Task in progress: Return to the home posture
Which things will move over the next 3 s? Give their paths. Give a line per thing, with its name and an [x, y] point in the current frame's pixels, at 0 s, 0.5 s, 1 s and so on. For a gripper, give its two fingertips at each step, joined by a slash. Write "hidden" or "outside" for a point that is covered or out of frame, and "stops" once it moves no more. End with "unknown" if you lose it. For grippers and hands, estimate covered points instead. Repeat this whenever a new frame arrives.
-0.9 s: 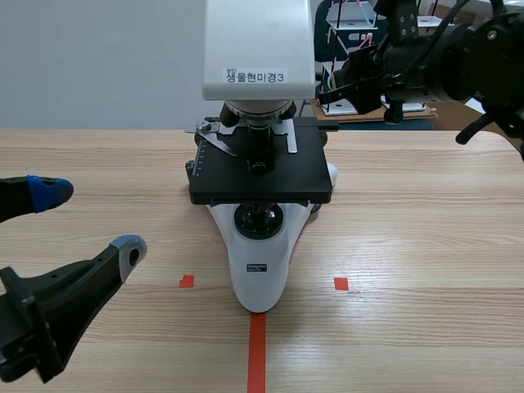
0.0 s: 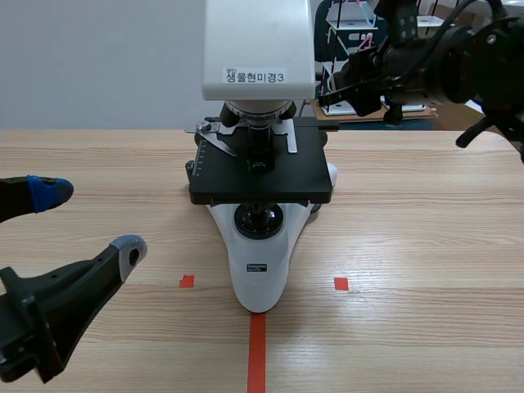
robot's right gripper: [331, 89]/[332, 89] [343, 128]/[385, 106] [349, 255]/[421, 182] [358, 267]/[424, 185] stops

